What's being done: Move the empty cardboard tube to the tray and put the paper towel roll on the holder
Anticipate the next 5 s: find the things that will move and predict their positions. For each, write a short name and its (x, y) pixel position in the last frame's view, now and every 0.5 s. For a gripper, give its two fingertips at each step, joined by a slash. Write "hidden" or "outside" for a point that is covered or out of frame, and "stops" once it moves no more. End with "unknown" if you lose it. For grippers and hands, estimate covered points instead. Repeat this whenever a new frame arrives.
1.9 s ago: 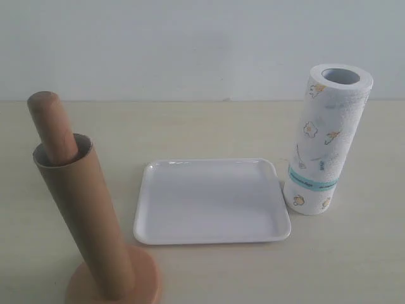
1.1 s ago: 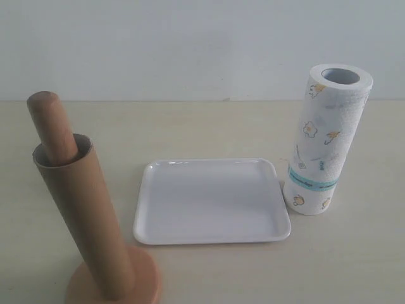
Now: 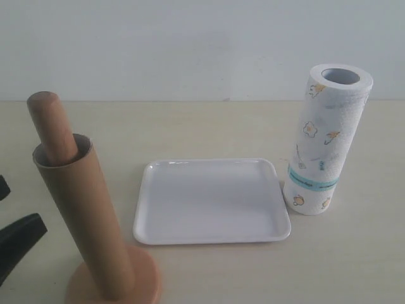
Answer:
brown cardboard tube: (87, 214) (87, 214) (87, 214) (87, 214) (90, 213) (86, 207) (87, 208) (66, 154) (48, 98) (28, 41) hidden
wooden paper towel holder: (90, 215) (90, 215) (90, 215) (90, 215) (90, 215) (92, 214) (91, 215) (91, 215) (94, 214) (98, 214) (99, 213)
robot's left gripper: (9, 181)/(45, 214) (31, 193)/(71, 230) (54, 197)/(91, 235) (64, 202)/(100, 237) (78, 200)/(111, 237) (92, 207)/(112, 231) (97, 211)/(116, 238) (79, 169)/(99, 197) (57, 91)/(76, 121) outside/(23, 12) outside

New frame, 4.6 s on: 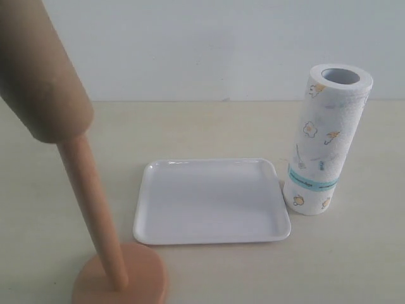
brown cardboard tube: (24, 29) hidden hidden hidden hidden hidden hidden hidden hidden (114, 15) (171, 60)
robot's left gripper: outside outside outside outside outside outside outside outside outside outside/(135, 19) (186, 50)/(197, 87)

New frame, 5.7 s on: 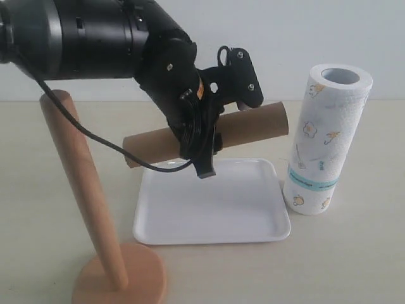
brown cardboard tube: (208, 135) (211, 154) (209, 171) (207, 189) (209, 192) (211, 191) stops
robot's left gripper: (202, 127)/(210, 158) (205, 138)/(214, 169) (205, 160)/(213, 191) (204, 181)/(208, 212) (213, 179)/(217, 209) (210, 180)/(214, 211) (208, 178)/(213, 214) (205, 143)/(214, 186) (209, 81)/(226, 129) outside outside

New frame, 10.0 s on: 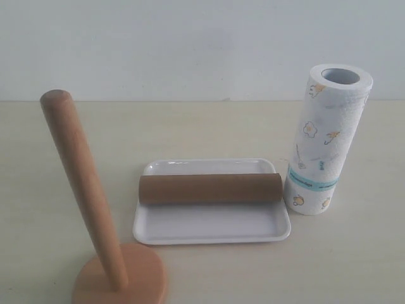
patterned white paper towel roll: (327, 138) (327, 138) (327, 138) (327, 138) (327, 138) (327, 138) (327, 138) (327, 138) (326, 138) (328, 138) (335, 129)
robot's right gripper: outside outside outside outside outside (365, 165)/(365, 165) (327, 155)/(376, 151) (298, 134)/(359, 127) (288, 125)/(345, 120) (295, 125)/(340, 121) (300, 124)/(346, 116)

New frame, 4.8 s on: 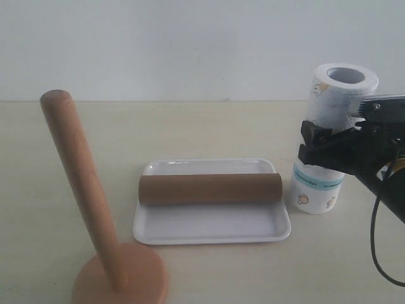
patterned white paper towel roll: (332, 137) (339, 117) (355, 49) (343, 7) hidden hidden hidden (58, 41) (76, 79) (76, 111) (81, 156)
robot's right gripper: (302, 124)/(348, 121) (305, 107)/(353, 98) (325, 32)/(383, 22) outside outside outside outside outside (20, 46)/(110, 23) (27, 108)/(103, 76) (39, 164)/(102, 128)

